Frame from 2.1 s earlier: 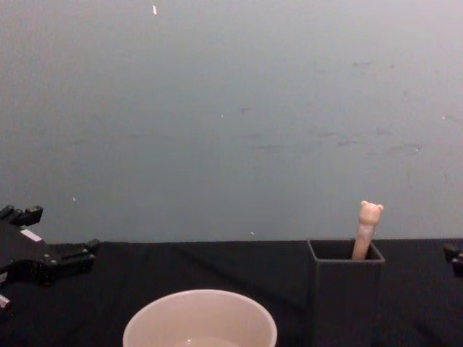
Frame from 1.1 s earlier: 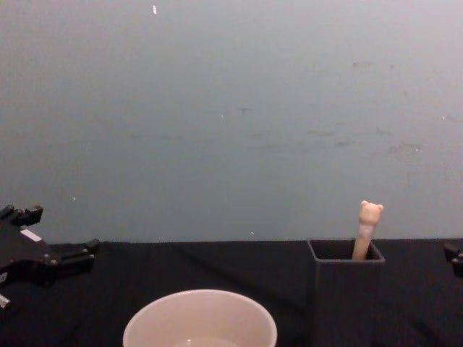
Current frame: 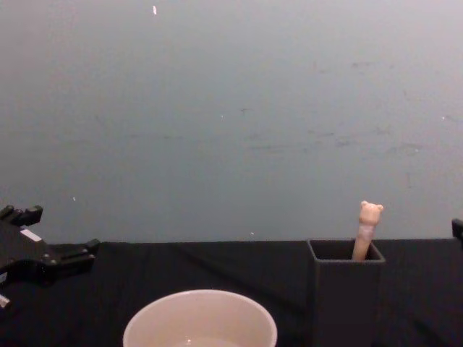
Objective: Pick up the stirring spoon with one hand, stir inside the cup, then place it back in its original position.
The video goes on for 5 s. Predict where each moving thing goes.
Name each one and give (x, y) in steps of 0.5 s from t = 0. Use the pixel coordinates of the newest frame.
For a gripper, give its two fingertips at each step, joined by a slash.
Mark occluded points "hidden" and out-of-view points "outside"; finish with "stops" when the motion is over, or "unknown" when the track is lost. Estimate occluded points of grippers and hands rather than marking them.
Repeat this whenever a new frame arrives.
robot's right gripper: (459, 230)/outside outside (454, 178)/outside (415, 199)/(455, 172) (388, 220)/(426, 194) (368, 229)/(405, 205) (360, 225)/(397, 204) (352, 228)/(389, 208) (352, 228)/(388, 208) (352, 227)/(388, 208) (356, 224)/(381, 210)

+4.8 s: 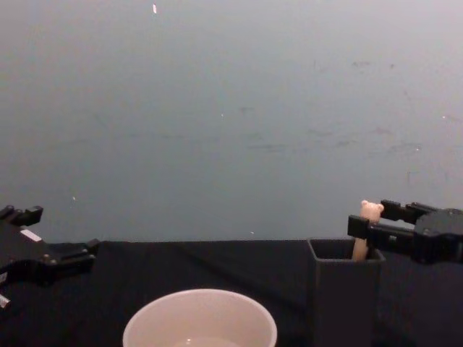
metal spoon with pink bear-shaped handle: (355, 276) (356, 276) (357, 275) (357, 275) (353, 267) (357, 232) (362, 175) (338, 138) (299, 167) (266, 210) (246, 249)
robot's right gripper: (353, 226)/(385, 209) (362, 221)/(378, 213) (368, 219)/(376, 215) (368, 219)/(376, 215) (366, 207)/(374, 203) (374, 170)/(381, 167) (391, 106)/(398, 105) (376, 62)/(384, 62) (320, 92)/(328, 90) (282, 131)/(290, 128) (255, 178)/(262, 172)

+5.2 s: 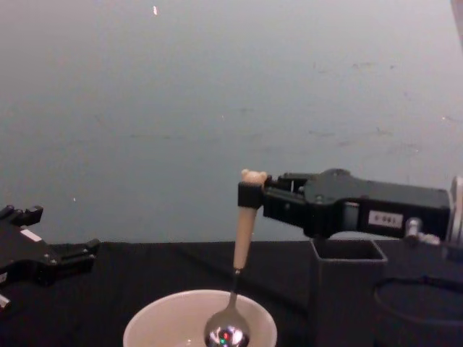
metal spoon with pink bear-shaped handle: (239, 263) (221, 286) (201, 298) (196, 297) (210, 287) (226, 289) (206, 298) (179, 302) (193, 290) (218, 290) (207, 314)
robot's right gripper: (245, 191)/(253, 185) (223, 218)/(231, 210) (198, 233)/(206, 224) (185, 238)/(193, 229) (205, 221)/(213, 214) (227, 222)/(235, 214) (202, 227)/(210, 218) (169, 237)/(178, 228) (183, 225)/(192, 217) (215, 221)/(223, 214) (206, 245)/(214, 236)

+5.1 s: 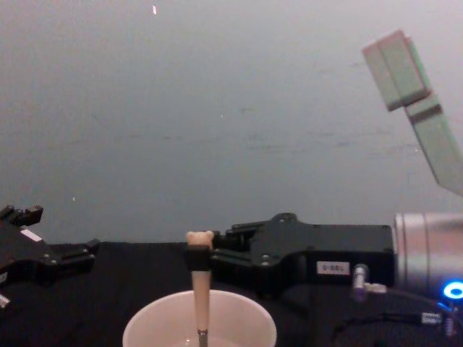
metal spoon with pink bear-shaped handle: (203, 320) (191, 303) (211, 289) (223, 281) (215, 266) (215, 226) (234, 184) (270, 158) (309, 135) (341, 128) (361, 140)
robot's right gripper: (199, 252)/(206, 242) (172, 244)/(180, 234) (198, 217)/(206, 210) (220, 217)/(228, 210) (207, 200)/(216, 194) (211, 155)/(219, 151) (232, 111)/(241, 109) (282, 80)/(290, 79) (327, 50)/(335, 51) (357, 53)/(364, 53) (380, 64)/(386, 64)

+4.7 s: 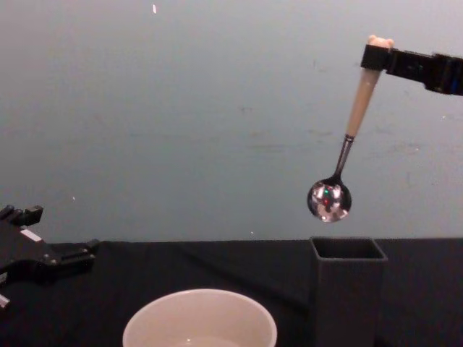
metal spoon with pink bear-shaped handle: (352, 131) (367, 147) (360, 178) (355, 212) (350, 248) (347, 267) (347, 276) stops
robot's right gripper: (369, 57)/(376, 57) (382, 71)/(389, 71) (374, 103)/(381, 101) (359, 140)/(366, 137) (348, 180)/(355, 175) (341, 205)/(348, 200) (340, 216)/(347, 210) (342, 218)/(349, 212) (342, 218)/(349, 212) (332, 223)/(353, 206) (328, 228)/(359, 202)

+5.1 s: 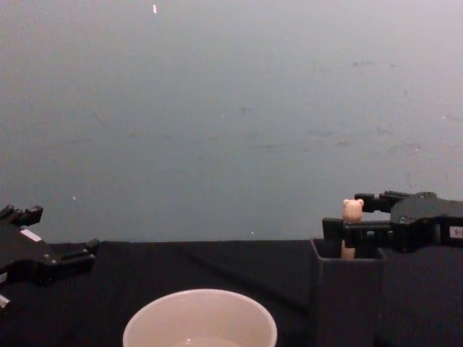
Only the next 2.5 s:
robot's right gripper: (328, 228)/(359, 202) (331, 215)/(364, 191) (376, 135)/(422, 125) (415, 179)/outside (416, 232)/outside (415, 232)/outside

